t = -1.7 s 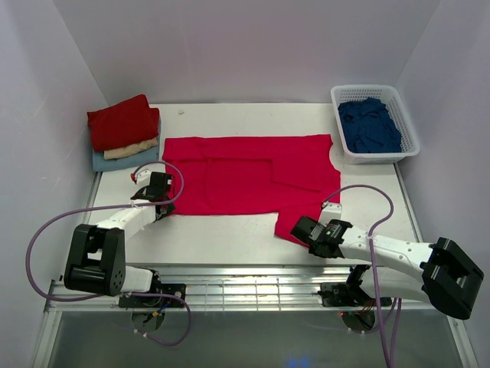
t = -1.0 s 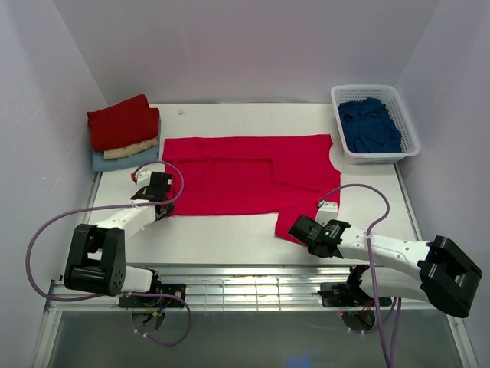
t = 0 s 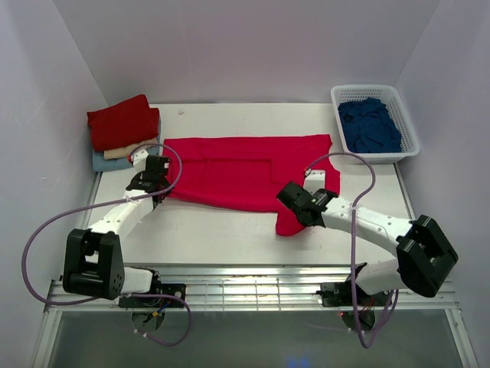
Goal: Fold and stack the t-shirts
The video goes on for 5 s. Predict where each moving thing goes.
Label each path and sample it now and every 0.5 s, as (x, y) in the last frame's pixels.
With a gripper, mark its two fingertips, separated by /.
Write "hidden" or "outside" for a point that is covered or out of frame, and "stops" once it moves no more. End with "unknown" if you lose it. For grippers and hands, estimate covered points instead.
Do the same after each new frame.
bright red t-shirt: (256, 176) (254, 170) (252, 165) (251, 163) (251, 161) stops
robot's left gripper: (160, 191)/(161, 190) (164, 180)/(165, 179) (166, 168)/(167, 167) (165, 168)/(166, 167) (164, 167)/(165, 166) (165, 160)/(166, 160) (168, 160)/(169, 160) (152, 115)/(164, 111) (208, 142)/(212, 141) (233, 168)/(237, 167) (233, 167)/(237, 166)
robot's right gripper: (314, 215)/(315, 215) (316, 177)/(317, 177) (314, 156)/(315, 156) (320, 144)/(321, 144) (324, 142)/(324, 142) (327, 141)/(328, 141) (325, 143)/(326, 143) (325, 136)/(327, 136) (326, 129)/(337, 128) (299, 155)/(308, 154) (288, 162)/(296, 161)

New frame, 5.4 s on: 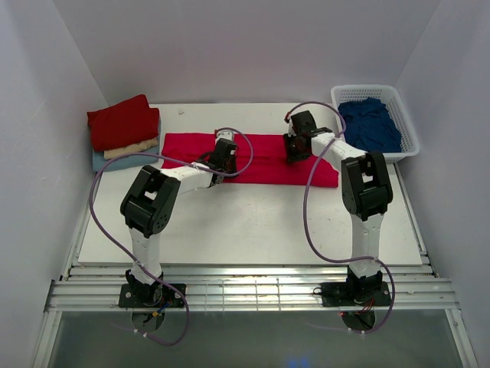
bright red t-shirt: (250, 159) (249, 158) (248, 158) (250, 159) (249, 159) (249, 157) (247, 157) (244, 160) (244, 171) (250, 189) (252, 192)
robot's left gripper: (231, 171)/(235, 170) (230, 173)/(234, 172) (230, 173)/(234, 172) (228, 173)/(232, 173) (202, 168)/(207, 167) (188, 172)/(192, 171) (189, 176)/(192, 175) (201, 196)/(204, 194) (223, 220)/(225, 219) (262, 235)/(264, 234) (261, 240)/(266, 239)
robot's right gripper: (289, 160)/(295, 159) (292, 155)/(293, 155) (289, 132)/(293, 130) (299, 127)/(306, 125) (309, 150)/(310, 150) (313, 171)/(313, 171) (314, 161)/(314, 161) (309, 143)/(310, 143) (300, 137)/(301, 137) (289, 135)/(289, 135) (292, 131)/(294, 132)

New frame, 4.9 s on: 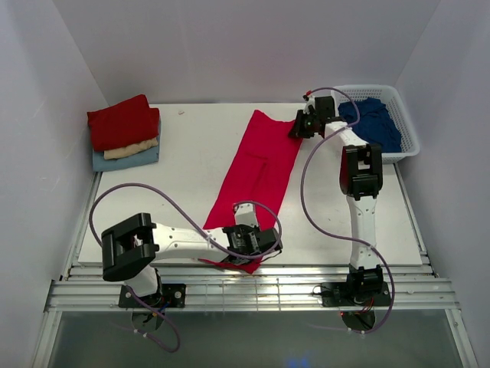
bright red t-shirt: (253, 192) (251, 192) (252, 191) (250, 188) (244, 181) (240, 177) (240, 177) (240, 177) (240, 177) (242, 180) (243, 181)
robot's left gripper: (257, 244)/(261, 243) (270, 170)/(275, 170) (275, 159)/(277, 159) (272, 154)/(273, 154) (254, 142)/(255, 142) (244, 142)/(252, 142) (254, 156)/(264, 157) (265, 191)/(275, 192) (263, 202)/(272, 203) (266, 202)/(275, 203) (269, 203)/(278, 205)
robot's right gripper: (290, 133)/(292, 133) (315, 95)/(318, 95) (321, 156)/(325, 156) (325, 157)/(328, 157) (324, 162)/(328, 162) (295, 186)/(301, 185) (266, 223)/(272, 219) (257, 236)/(263, 232) (256, 242)/(257, 242) (253, 248)/(254, 248) (255, 256)/(256, 255)

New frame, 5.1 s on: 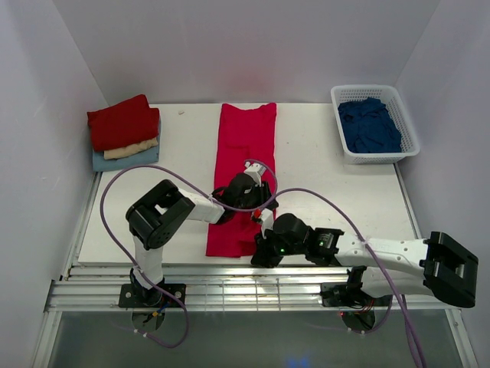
robot's left gripper: (270, 203)/(278, 204) (267, 204)/(276, 205) (261, 206)/(270, 207) (261, 206)/(270, 207) (261, 206)/(270, 207) (260, 204)/(269, 206) (251, 164)/(266, 166) (214, 214)/(229, 213) (206, 223)/(221, 220) (207, 241)/(221, 237) (212, 247)/(225, 243)
robot's right gripper: (251, 260)/(252, 259) (257, 238)/(259, 236) (258, 223)/(259, 223) (253, 235)/(254, 234) (253, 253)/(253, 253) (249, 272)/(250, 271) (247, 247)/(256, 241) (264, 232)/(274, 228) (263, 240)/(273, 236) (261, 244)/(271, 241) (261, 247)/(270, 244)

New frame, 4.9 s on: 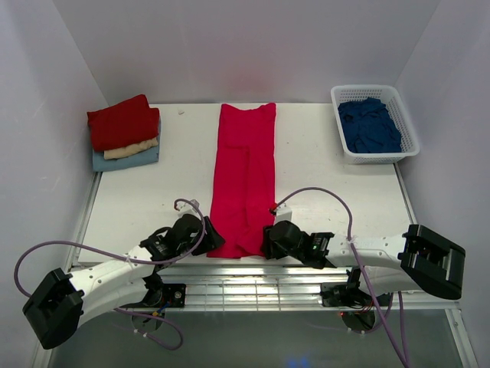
bright red t-shirt: (243, 182) (244, 185) (245, 190) (245, 193) (245, 184) (244, 175) (244, 172) stops
robot's left gripper: (211, 246)/(225, 241) (219, 251)/(219, 251) (225, 261)/(225, 261) (230, 252)/(230, 252) (225, 221)/(225, 221) (228, 203)/(228, 203) (226, 183)/(226, 183) (221, 179)/(230, 177) (225, 152)/(225, 152) (242, 196)/(242, 196) (241, 205)/(241, 205)
robot's right gripper: (262, 247)/(271, 243) (261, 248)/(266, 246) (270, 256)/(271, 256) (271, 243)/(272, 243) (270, 220)/(271, 220) (260, 195)/(261, 195) (261, 182)/(262, 182) (266, 177)/(272, 175) (271, 159)/(272, 159) (248, 196)/(248, 195) (242, 198)/(242, 198)

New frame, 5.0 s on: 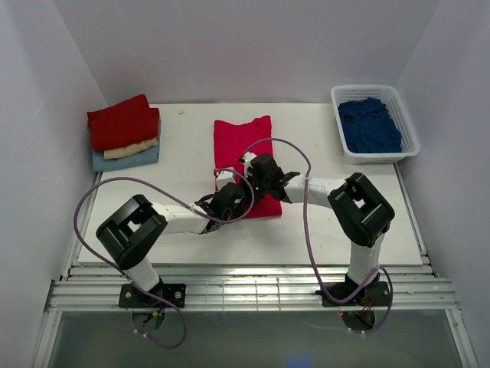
bright red t-shirt: (246, 171) (246, 171) (246, 170) (247, 164) (247, 157) (247, 157) (247, 157) (247, 157) (246, 157) (249, 157) (253, 155)
robot's left gripper: (242, 205)/(242, 205) (238, 210)/(238, 210) (226, 223)/(226, 223) (225, 224)/(225, 224) (253, 189)/(253, 189) (264, 190)/(264, 190) (261, 194)/(261, 194) (257, 196)/(257, 196) (253, 201)/(253, 201) (253, 204)/(253, 204) (257, 208)/(257, 208)
robot's right gripper: (241, 197)/(242, 197) (239, 194)/(240, 194) (239, 183)/(239, 183) (242, 161)/(242, 161) (256, 153)/(256, 153) (267, 153)/(267, 153) (261, 168)/(262, 168) (258, 173)/(259, 172) (256, 166)/(257, 166) (257, 153)/(258, 153) (268, 147)/(268, 147)

